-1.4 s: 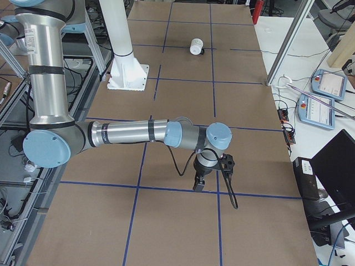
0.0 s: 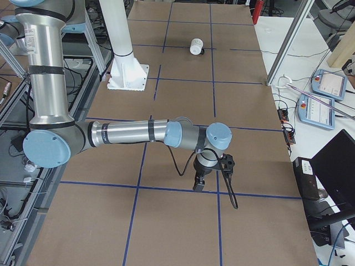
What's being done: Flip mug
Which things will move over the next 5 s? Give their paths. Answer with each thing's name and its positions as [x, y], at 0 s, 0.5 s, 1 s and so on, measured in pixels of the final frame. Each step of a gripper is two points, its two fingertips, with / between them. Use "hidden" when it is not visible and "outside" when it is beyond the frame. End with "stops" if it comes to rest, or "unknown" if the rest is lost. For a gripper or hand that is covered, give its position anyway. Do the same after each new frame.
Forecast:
robot's left gripper: [203, 3]/[201, 5] [202, 10]/[202, 12] [201, 13]/[200, 14] [197, 17]/[196, 16] [195, 24]/[195, 21] [194, 30]/[196, 25] [198, 36]/[199, 31] [196, 43]/[195, 40] [196, 42]/[195, 40] [198, 43]/[197, 41] [198, 44]/[197, 42]

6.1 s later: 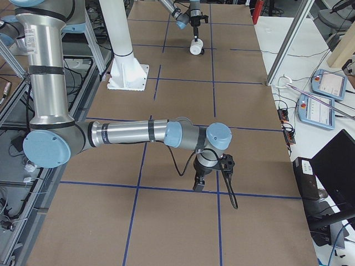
white mug with black handle: [196, 47] [196, 46] [194, 44] [193, 42] [194, 44] [197, 50] [199, 56] [199, 62] [197, 70] [194, 72] [193, 74]
robot's left gripper: [194, 45]/[194, 43] [194, 45]/[194, 44] [191, 42]/[191, 41] [190, 39]/[191, 39] [196, 41]/[197, 41] [200, 48]/[200, 48] [200, 55]/[200, 55] [197, 63]/[197, 63] [194, 73]/[194, 73] [191, 76]/[191, 77] [191, 77]/[191, 77]

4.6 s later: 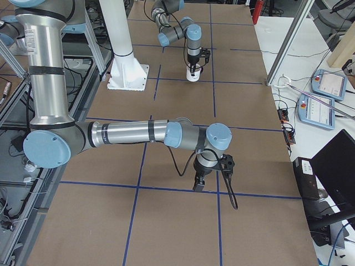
robot's left gripper: [191, 76]/[191, 77] [190, 77]/[190, 77] [189, 76]/[189, 79] [189, 71]/[187, 80] [195, 56]/[192, 64] [206, 38]/[203, 45] [215, 25]/[210, 31] [216, 11]/[212, 16] outside/[208, 4] outside/[204, 1] outside/[198, 1]

